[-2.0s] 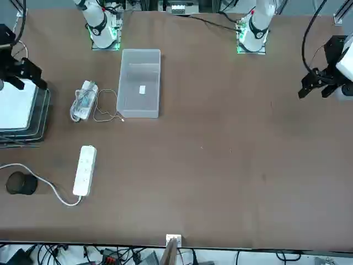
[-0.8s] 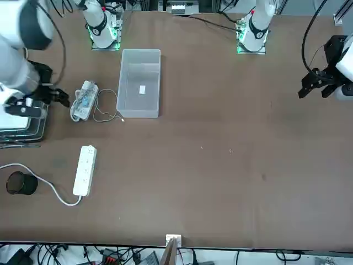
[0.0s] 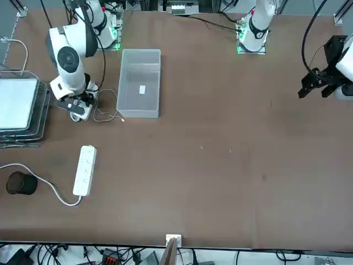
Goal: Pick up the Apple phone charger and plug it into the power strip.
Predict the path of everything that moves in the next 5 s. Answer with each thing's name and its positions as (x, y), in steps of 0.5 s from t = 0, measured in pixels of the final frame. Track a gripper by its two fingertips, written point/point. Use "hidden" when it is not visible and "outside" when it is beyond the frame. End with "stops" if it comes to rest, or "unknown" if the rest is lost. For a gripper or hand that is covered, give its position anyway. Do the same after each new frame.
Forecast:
light blue phone charger with white cable: hidden hidden hidden hidden hidden hidden hidden hidden hidden (85, 121) (85, 138)
left gripper: (93, 102)/(83, 99) (92, 103)/(83, 100) (91, 103)/(82, 100) (90, 103)/(83, 100) (89, 103)/(83, 100) (89, 103)/(83, 100) (88, 102)/(83, 100) (88, 103)/(83, 100) (88, 110)/(82, 108) (88, 122)/(82, 120) (89, 139)/(83, 138)

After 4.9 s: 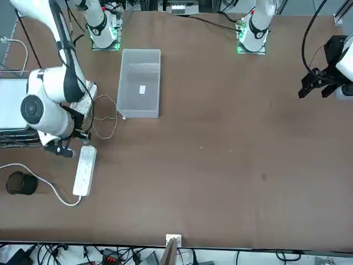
light blue phone charger with white cable: (85, 136) (87, 145) (88, 148) stops
left gripper: (89, 137)/(83, 135) (90, 146)/(84, 145) (92, 149)/(85, 147) stops

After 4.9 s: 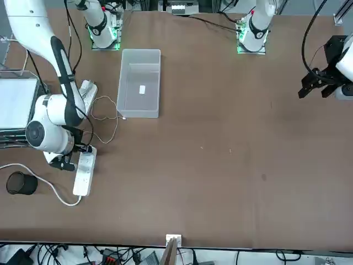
left gripper: (90, 150)/(83, 148) (90, 150)/(83, 148) (90, 150)/(83, 148) (91, 150)/(82, 148) (90, 150)/(80, 148) (87, 150)/(76, 147) (84, 149)/(72, 147) (78, 140)/(64, 138) (67, 123)/(50, 122) (57, 106)/(36, 105) (52, 97)/(29, 97)

